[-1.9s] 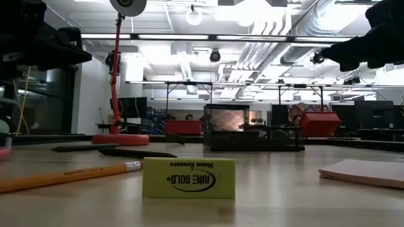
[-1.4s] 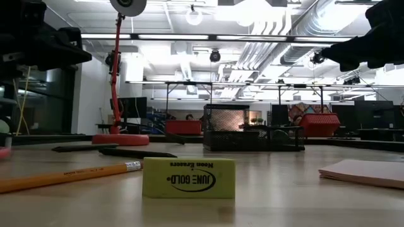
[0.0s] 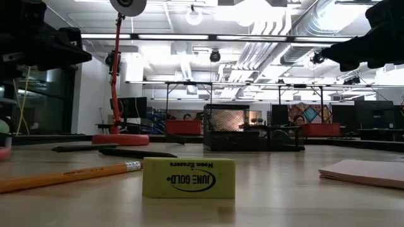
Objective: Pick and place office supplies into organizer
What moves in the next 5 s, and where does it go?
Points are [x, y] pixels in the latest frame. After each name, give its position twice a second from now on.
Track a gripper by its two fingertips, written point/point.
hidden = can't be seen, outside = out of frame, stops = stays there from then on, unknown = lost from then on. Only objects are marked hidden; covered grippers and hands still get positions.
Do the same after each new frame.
robot's left gripper: [91, 48]/[90, 49] [96, 52]/[95, 53] [96, 52]/[95, 53] [96, 52]/[95, 53] [96, 52]/[95, 53] [96, 52]/[95, 53] [97, 52]/[96, 53] [100, 33]/[99, 34] outside outside outside
robot's right gripper: [327, 52]/[321, 55] [327, 52]/[321, 55] [327, 52]/[321, 55] [327, 52]/[321, 55] [327, 52]/[321, 55] [328, 48]/[322, 55] [339, 32]/[330, 43] [326, 37]/[324, 38] outside outside [229, 17]/[225, 31]

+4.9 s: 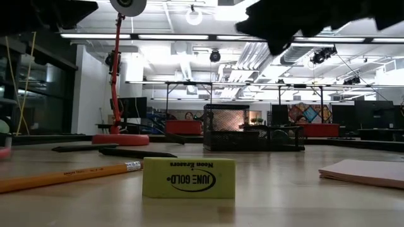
black pen: [137, 153] [137, 153] [137, 153] [137, 153] [137, 153] [137, 153] [137, 153] [137, 153] [137, 153] [137, 153] [129, 152]
robot's left gripper: outside [100, 0]/outside [102, 6]/[101, 5] [103, 12]/[102, 12] [103, 15]/[103, 15] [103, 17]/[103, 17] [103, 21]/[103, 21] [103, 23]/[103, 23] [103, 23]/[103, 23] [103, 26]/[102, 26] [102, 28]/[101, 28]
robot's right gripper: [239, 16]/[234, 28] [187, 55]/[193, 62] [139, 72]/[157, 78] [147, 115]/[169, 123] [133, 124]/[158, 129] [130, 140]/[156, 141] [132, 151]/[158, 151] [136, 167]/[162, 165] [137, 177]/[163, 172] [143, 180]/[147, 179] [132, 173]/[133, 172]

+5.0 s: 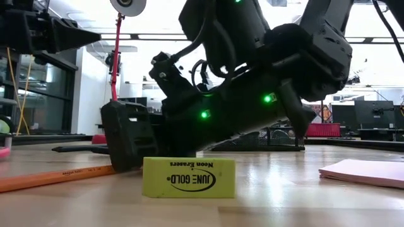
black pen: [129, 152] [141, 143] [183, 113] [202, 75] [188, 45] [169, 20] [162, 9] [154, 7] [156, 9] [159, 14] [166, 21]
robot's left gripper: [102, 29]/[101, 28] [102, 33]/[101, 33] [102, 38]/[101, 38] [105, 41]/[99, 35] [109, 27]/[99, 16] [120, 18]/[113, 7] [139, 12]/outside outside outside outside [164, 1]/outside
robot's right gripper: [133, 173]/[134, 173] [141, 141]/[142, 140] [202, 116]/[203, 116] [211, 77]/[211, 77] [194, 48]/[194, 48] [175, 27]/[175, 28] [162, 7]/[163, 7] [160, 11]/[160, 11] [160, 12]/[161, 13] [175, 40]/[185, 40] [251, 38]/[250, 51]

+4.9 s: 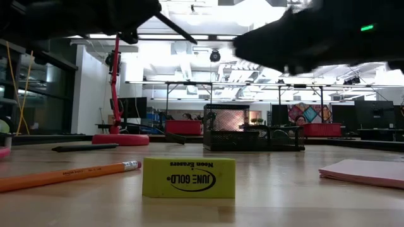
black pen: [163, 19] [187, 35] [201, 53] [217, 69] [222, 82] [221, 94] [218, 117] [218, 121] [220, 122] stops
robot's left gripper: outside [194, 14]/[193, 13] [207, 44]/[208, 44] [224, 57]/[224, 56] [230, 72]/[230, 72] [224, 83]/[224, 83] [227, 87]/[227, 87] [232, 49]/[233, 47] outside outside outside
robot's right gripper: [236, 43]/[238, 52] outside/[319, 23] outside/[354, 15] outside/[351, 19] outside/[346, 27] [375, 7]/[341, 36] [377, 8]/[342, 37] [361, 18]/[332, 43] [356, 17]/[329, 40] [350, 48]/[328, 68] [319, 51]/[312, 62]

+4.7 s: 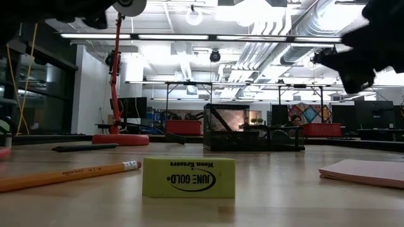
robot's left gripper: outside outside outside outside [120, 22]/[114, 20] [128, 21]/[124, 19] [128, 18]/[125, 16] [129, 17]/[125, 15] [128, 20]/[125, 18] stops
robot's right gripper: [335, 40]/[319, 58] [320, 63]/[312, 77] [297, 78]/[298, 87] [310, 88]/[311, 99] [338, 108]/[329, 116] [302, 81]/[289, 89] [256, 78]/[239, 95] [205, 79]/[194, 102] [174, 131]/[174, 144] [178, 178]/[178, 181] [195, 210]/[194, 209]

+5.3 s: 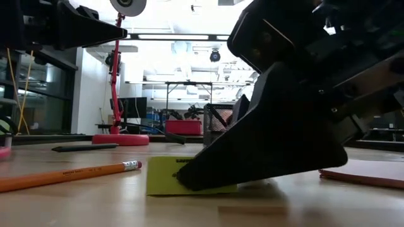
yellow eraser: [192, 175] [202, 111] [213, 75] [220, 105] [230, 119] [230, 119] [230, 124] [227, 141] stops
robot's left gripper: [128, 20]/[125, 20] [128, 21]/[125, 20] [128, 24]/[124, 23] [128, 24]/[124, 23] [128, 24]/[124, 23] [127, 22]/[123, 21] [126, 24]/[122, 23] [124, 27]/[120, 27] [124, 28]/[119, 27] [124, 31]/[119, 31] [123, 33]/[119, 32]
robot's right gripper: [188, 190]/[188, 189] [190, 97]/[190, 97] [211, 78]/[211, 78] [220, 109]/[220, 109] [230, 122]/[230, 122] [230, 122]/[231, 122] [229, 122]/[230, 122] [230, 120]/[230, 119] [291, 103]/[280, 110] outside/[370, 110] outside

